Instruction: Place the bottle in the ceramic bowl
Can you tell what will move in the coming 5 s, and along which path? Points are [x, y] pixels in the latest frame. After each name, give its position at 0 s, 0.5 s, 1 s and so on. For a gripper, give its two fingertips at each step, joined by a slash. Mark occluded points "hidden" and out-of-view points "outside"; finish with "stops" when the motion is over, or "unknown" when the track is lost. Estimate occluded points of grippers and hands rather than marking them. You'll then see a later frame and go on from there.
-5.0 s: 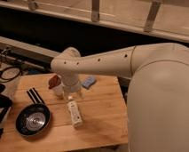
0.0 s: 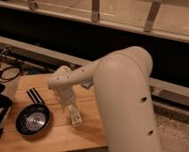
clear plastic bottle with white label: [75, 113] [71, 112] [68, 111] [65, 109] [59, 110] [48, 113] [42, 118] [39, 118] [39, 102] [39, 96] [38, 98]
black ceramic bowl: [33, 120] [33, 120] [33, 120] [33, 120] [31, 121] [26, 123] [20, 127] [15, 130] stops
robot's right gripper: [64, 113]/[80, 110] [67, 115]/[79, 113] [69, 115]/[73, 114] [68, 111]/[72, 110] [58, 109]/[63, 108] [50, 112]/[55, 110] [43, 117]/[48, 114] [37, 123]/[43, 120] [39, 110]/[45, 107] [40, 105]/[51, 100] [40, 106]/[42, 106]

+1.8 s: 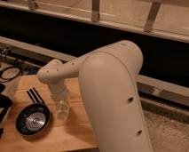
clear plastic bottle with white label: [63, 109] [52, 112] [44, 116] [39, 121] [39, 108] [39, 96] [39, 97] [40, 100] [42, 103] [44, 106] [46, 109]
black ceramic bowl: [33, 120] [28, 122] [23, 125] [16, 129] stops
robot's right gripper: [63, 109]/[68, 108] [54, 109]/[60, 107] [44, 116]/[49, 114] [39, 122]/[44, 119] [37, 117]/[43, 114] [41, 104]/[50, 100] [39, 108]/[44, 106] [39, 110]/[40, 109] [35, 114]/[36, 113] [28, 120]/[39, 113] [25, 123]/[41, 113]

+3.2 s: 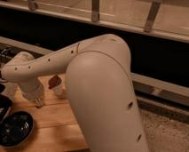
clear plastic bottle with white label: [38, 98] [41, 101] [43, 104] [45, 107] [47, 110] [49, 113] [51, 116] [53, 119] [55, 122] [58, 124] [60, 127]
robot's right gripper: [40, 106]/[42, 106] [36, 113]/[37, 112] [32, 117]/[35, 115] [26, 121]/[42, 112] [24, 123]/[41, 113] [20, 126]/[43, 113] [23, 127]/[41, 115] [35, 121]/[59, 110] [52, 124]/[76, 115] [48, 125]/[72, 115] [49, 127]/[73, 117]

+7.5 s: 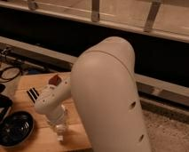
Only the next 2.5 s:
robot's right gripper: [55, 132]/[68, 127] [61, 130]/[64, 129] [61, 130]/[64, 129] [55, 133]/[70, 127] [51, 132]/[73, 123] [46, 121]/[70, 111]

